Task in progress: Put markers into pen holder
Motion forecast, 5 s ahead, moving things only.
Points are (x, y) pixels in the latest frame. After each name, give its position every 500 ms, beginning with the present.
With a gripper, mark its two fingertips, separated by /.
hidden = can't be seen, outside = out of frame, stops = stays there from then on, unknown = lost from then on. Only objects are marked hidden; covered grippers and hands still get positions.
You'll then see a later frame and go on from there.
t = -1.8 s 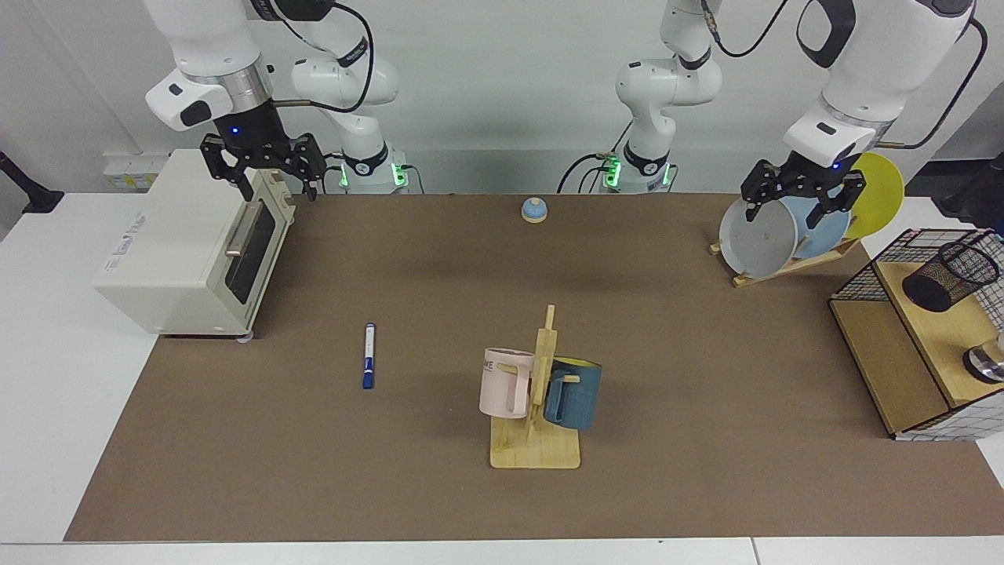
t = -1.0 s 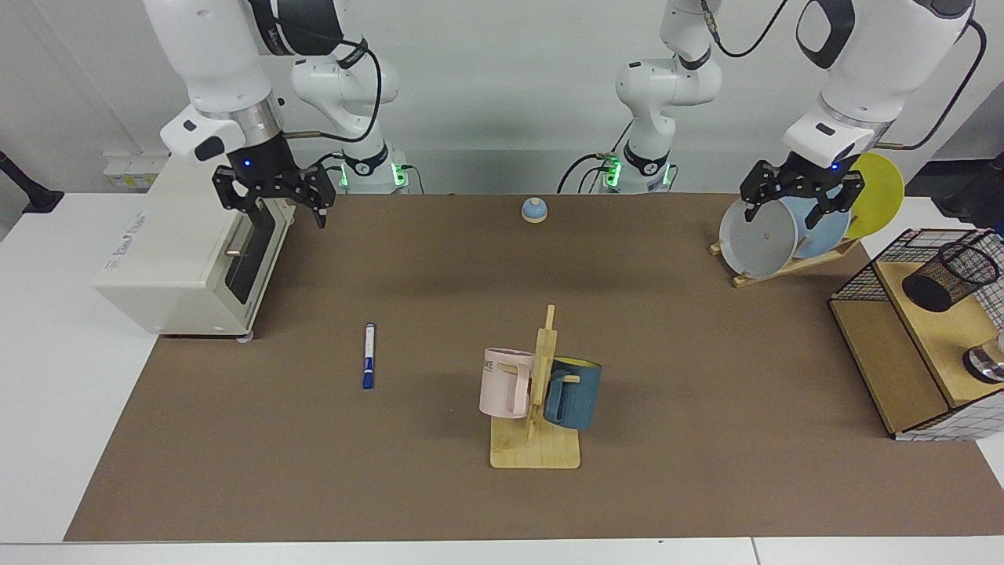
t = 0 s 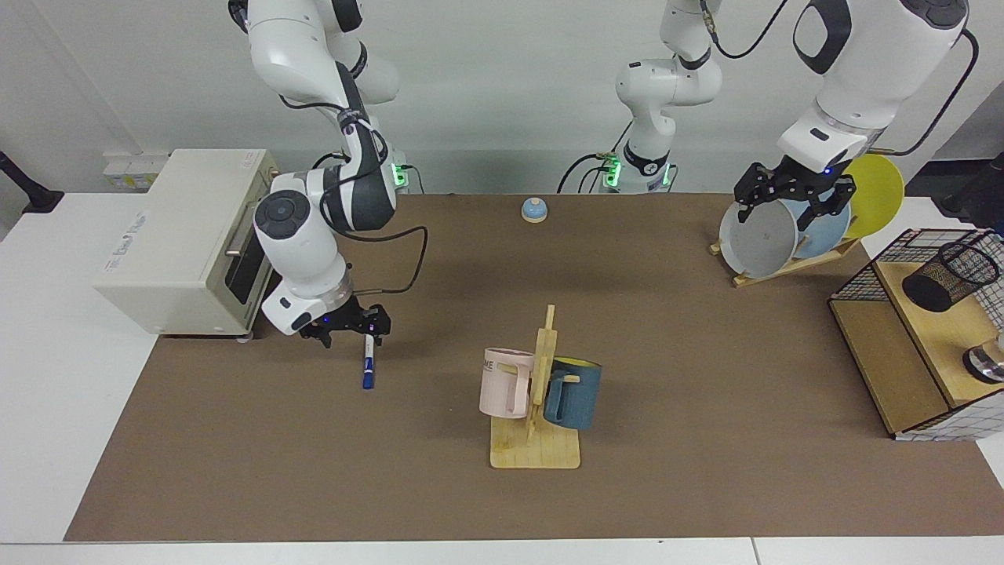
white marker with blue cap: (369, 356) (369, 356) (365, 356) (369, 353) (399, 330) (456, 292) (539, 255) (580, 234) (588, 228) stops
robot's left gripper: (743, 220)/(798, 227) (741, 220)/(795, 228) (740, 221)/(795, 228) (739, 223)/(795, 230) (734, 223)/(790, 245) (705, 213)/(750, 249) (662, 208)/(698, 249) (617, 191)/(646, 233) (602, 195)/(625, 230) (601, 207)/(610, 221) (602, 210)/(607, 217)
robot's right gripper: (332, 345)/(379, 343) (341, 364)/(383, 362) (352, 367)/(372, 366) (361, 366)/(368, 366) (386, 333)/(394, 335) (450, 299)/(456, 303) (529, 264)/(534, 270) (575, 237)/(579, 243) stops

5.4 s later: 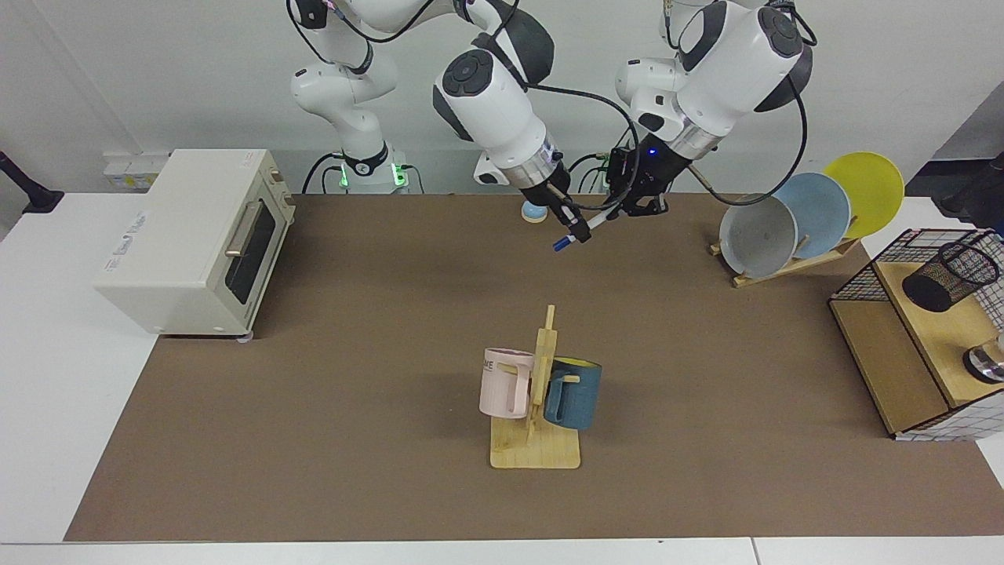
white marker with blue cap: (590, 226) (601, 229) (609, 231) (646, 243) (714, 249) (911, 243) (988, 253) (980, 260) (962, 267) (949, 261) (951, 267)
robot's left gripper: (604, 211)/(608, 218) (620, 218)/(625, 225) (647, 225)/(653, 232) (713, 235)/(720, 241) (810, 231)/(817, 236) (933, 217)/(942, 223) outside outside outside (962, 220)/(999, 255) (843, 241)/(905, 263)
robot's right gripper: (575, 226)/(585, 239) (518, 220)/(547, 247) (374, 245)/(420, 254) (270, 230)/(327, 228) (260, 223)/(317, 220) stops

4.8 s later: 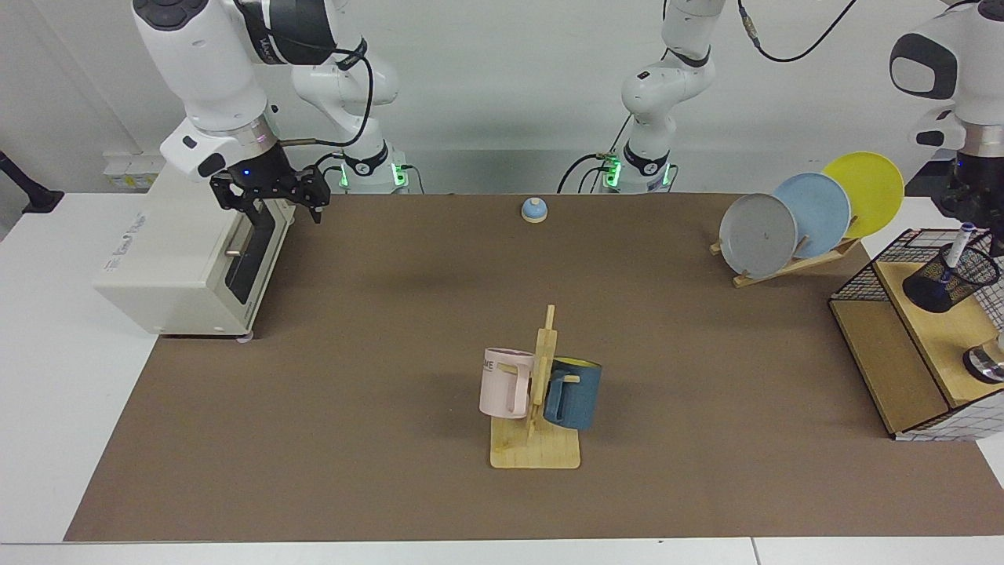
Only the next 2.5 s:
robot's left gripper: (885, 234)/(942, 262) (788, 248)/(850, 261) (736, 241)/(792, 246) (734, 235)/(791, 240) (710, 231)/(766, 236) (715, 226)/(771, 231)

